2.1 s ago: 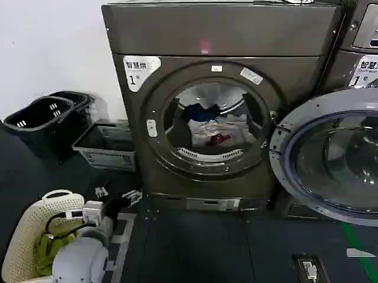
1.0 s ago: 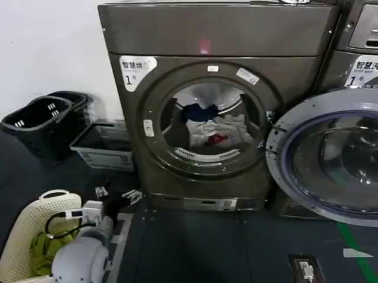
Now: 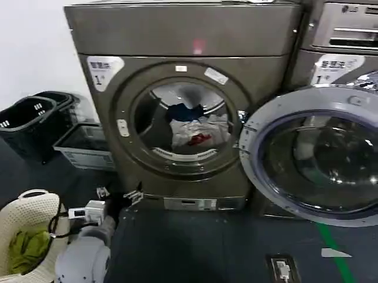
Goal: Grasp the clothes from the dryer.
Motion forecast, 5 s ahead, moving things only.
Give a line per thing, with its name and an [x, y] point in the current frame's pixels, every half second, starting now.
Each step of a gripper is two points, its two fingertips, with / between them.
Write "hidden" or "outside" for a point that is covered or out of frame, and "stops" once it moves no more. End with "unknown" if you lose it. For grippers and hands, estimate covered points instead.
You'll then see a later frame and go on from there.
white shirt with red print: [199, 132] [192, 133] [185, 133] [183, 133] [183, 135] [184, 137] [182, 141] [183, 145] [183, 150] [182, 155] [181, 161]
black two-finger gripper: [111, 180]/[141, 182] [114, 179]/[143, 181] [117, 179]/[146, 181] [120, 178]/[148, 181] [122, 178]/[150, 182] stops

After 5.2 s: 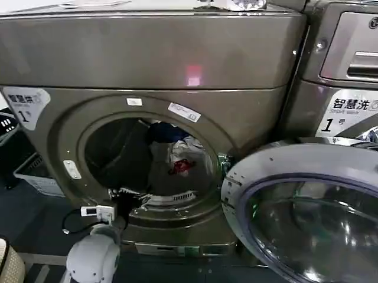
white shirt with red print: [180, 163] [178, 170] [177, 175] [176, 177] [176, 178] [176, 179] [176, 179] [176, 179] [176, 180] [177, 180] [181, 181]
black two-finger gripper: [124, 179]/[151, 184] [124, 180]/[151, 184] [126, 179]/[152, 183] [136, 172]/[159, 177] [145, 166]/[165, 172] [159, 170]/[177, 169] [167, 181]/[185, 176] [168, 187]/[186, 183] [169, 190]/[187, 187] [170, 192]/[187, 191] [174, 194]/[187, 194]

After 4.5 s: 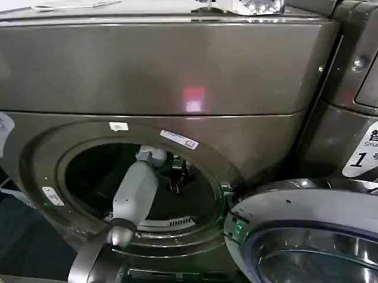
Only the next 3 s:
white shirt with red print: [177, 180] [181, 181] [184, 181] [185, 180] [181, 179] [171, 165] [165, 164]
black two-finger gripper: [170, 192]/[187, 191] [174, 194]/[187, 194] [178, 195]/[187, 195] [184, 188]/[188, 188] [179, 165]/[183, 166] [164, 149]/[168, 150] [156, 147]/[160, 149]

